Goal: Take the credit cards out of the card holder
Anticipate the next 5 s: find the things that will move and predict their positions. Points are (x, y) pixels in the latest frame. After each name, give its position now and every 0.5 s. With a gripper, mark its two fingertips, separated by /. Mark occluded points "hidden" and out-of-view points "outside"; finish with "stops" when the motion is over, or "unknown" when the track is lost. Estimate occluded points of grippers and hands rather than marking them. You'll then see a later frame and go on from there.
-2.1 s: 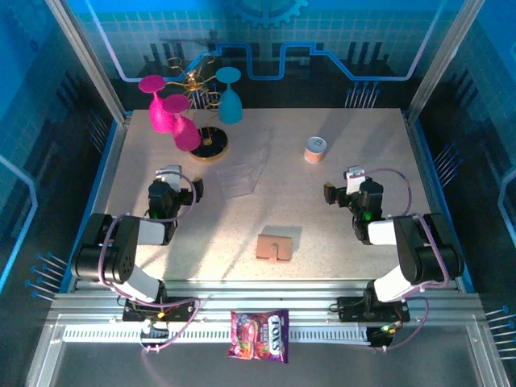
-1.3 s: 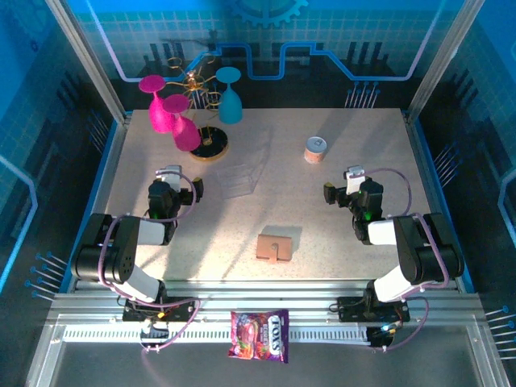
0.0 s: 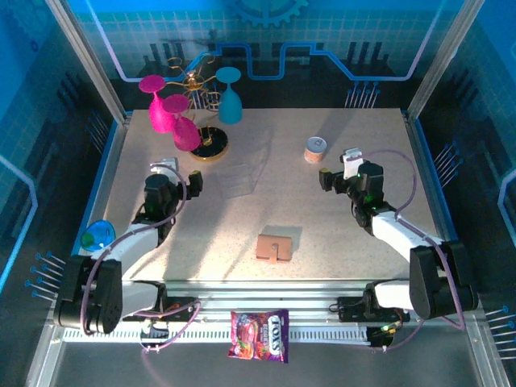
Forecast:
brown leather card holder: (274, 248) (274, 248) (274, 248) (274, 248) (274, 248) (273, 243) (269, 237) (266, 235) stops
robot's left gripper: (167, 174)/(195, 173) (185, 184)/(211, 182) (204, 189)/(228, 186) (209, 194)/(231, 190) (210, 193)/(233, 188) (211, 193)/(233, 188) (211, 193)/(233, 188) (223, 199)/(240, 194) (251, 217)/(254, 215) (255, 222)/(255, 221) (247, 218)/(247, 218)
robot's right gripper: (325, 170)/(352, 163) (303, 180)/(325, 174) (291, 195)/(307, 192) (270, 230)/(284, 223) (261, 276)/(275, 266) (264, 266)/(283, 259) (262, 246)/(283, 242) (267, 233)/(285, 228) (270, 228)/(280, 227) (264, 233)/(272, 231) (261, 234)/(269, 232)

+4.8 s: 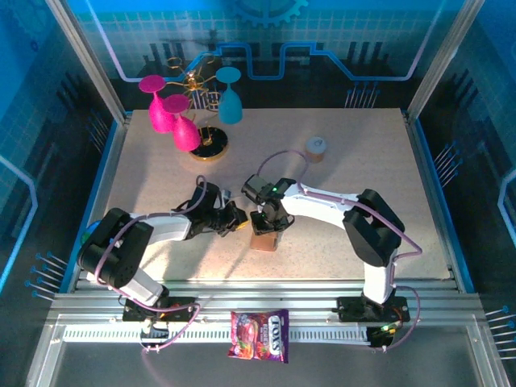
brown leather card holder: (266, 235) (266, 235) (266, 235) (265, 235) (261, 233) (253, 230) (253, 230) (253, 230) (257, 224) (263, 214) (260, 214)
robot's left gripper: (248, 220)/(249, 220) (245, 219)/(246, 219) (245, 219)/(245, 219) (245, 219)/(245, 219) (244, 219)/(244, 219) (249, 221)/(249, 221) (248, 217)/(249, 217) (247, 217)/(248, 217) (246, 215)/(246, 215) (234, 197)/(234, 197) (226, 196)/(226, 196)
robot's right gripper: (260, 232)/(269, 230) (263, 234)/(272, 232) (262, 234)/(271, 232) (265, 235)/(270, 233) (264, 232)/(265, 232) (258, 222)/(258, 222) (267, 220)/(272, 221) (265, 223)/(271, 224) (271, 225)/(272, 225) (275, 209)/(276, 209) (263, 205)/(264, 205)

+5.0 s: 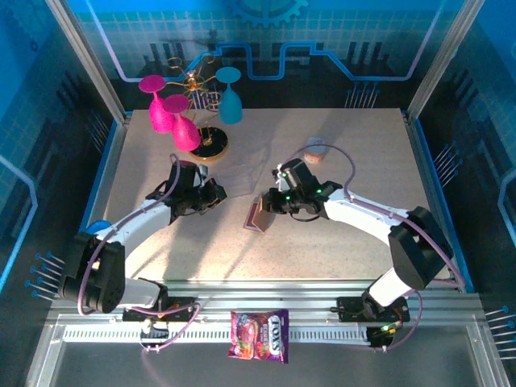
brown leather card holder: (260, 214) (248, 218) (253, 219) (258, 220) stops
red credit card: (255, 215) (244, 221) (248, 221) stops
robot's left gripper: (226, 196)/(226, 196) (236, 201)/(236, 201) (257, 208)/(258, 208) (268, 215)/(268, 215) stops
robot's right gripper: (263, 205)/(264, 206) (260, 209)/(261, 210) (277, 213)/(278, 213) (286, 214)/(288, 215) (286, 212)/(295, 213) (277, 205)/(282, 206) (269, 211)/(275, 212) (263, 211)/(268, 212) (266, 212)/(271, 213) (277, 213)/(284, 213) (279, 220)/(286, 220)

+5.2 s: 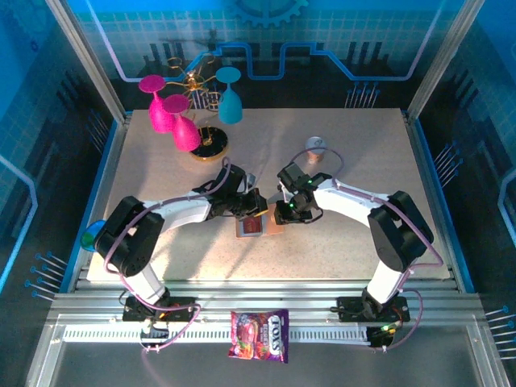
robot's left gripper: (268, 209)/(268, 209) (256, 221)/(256, 221) (252, 224)/(252, 223) (250, 226)/(250, 225) (249, 225)/(249, 224) (248, 225)/(248, 225) (247, 225)/(247, 225) (247, 224)/(248, 224) (247, 224)/(248, 224) (246, 222)/(246, 222) (245, 220)/(245, 220)
robot's right gripper: (279, 222)/(287, 221) (283, 227)/(291, 227) (281, 220)/(291, 219) (258, 213)/(265, 213) (261, 217)/(268, 217) (278, 216)/(285, 214) (290, 215)/(296, 213) (293, 220)/(303, 217) (292, 215)/(303, 212) (269, 205)/(277, 204) (257, 215)/(261, 215)

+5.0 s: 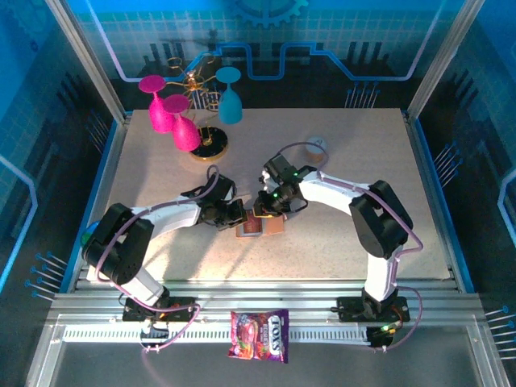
red credit card: (252, 222) (252, 222) (253, 222) (255, 221) (256, 221) (256, 221) (257, 221) (258, 221) (263, 221) (269, 221) (270, 221)
robot's right gripper: (256, 215)/(261, 216) (254, 219)/(260, 220) (254, 221)/(262, 221) (256, 219)/(264, 220) (262, 217)/(269, 219) (261, 218)/(266, 220) (261, 220)/(265, 221) (263, 220)/(265, 221) (271, 220)/(272, 220) (278, 222)/(278, 222) (273, 218)/(276, 219)

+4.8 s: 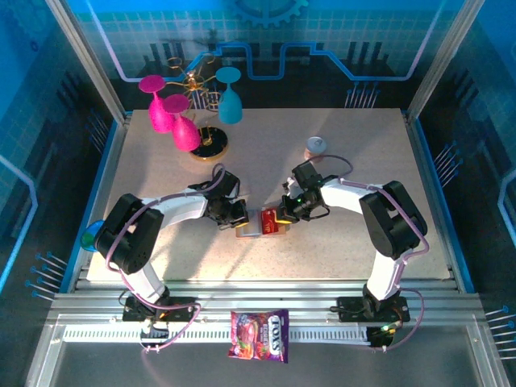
red credit card: (270, 221) (269, 220) (269, 216) (270, 208) (271, 200) (275, 194) (279, 189) (275, 182) (260, 172) (256, 173) (264, 183)
clear plastic card stand: (235, 181) (235, 181) (235, 181) (235, 181) (235, 181) (243, 180) (251, 178) (255, 177) (255, 177) (256, 177) (263, 180)
robot's left gripper: (246, 223)/(246, 223) (245, 222)/(245, 222) (237, 208)/(239, 207) (214, 197)/(227, 190) (214, 184)/(230, 177) (224, 179)/(239, 173) (240, 173)/(254, 169) (236, 167)/(250, 162) (214, 176)/(229, 171) (201, 180)/(216, 173) (201, 181)/(216, 174)
robot's right gripper: (277, 220)/(278, 220) (272, 218)/(274, 218) (274, 213)/(275, 214) (273, 198)/(274, 198) (275, 198)/(276, 198) (278, 195)/(279, 195) (282, 190)/(283, 190) (285, 184)/(286, 184) (262, 167)/(263, 166) (258, 171)/(258, 171) (264, 182)/(264, 181)

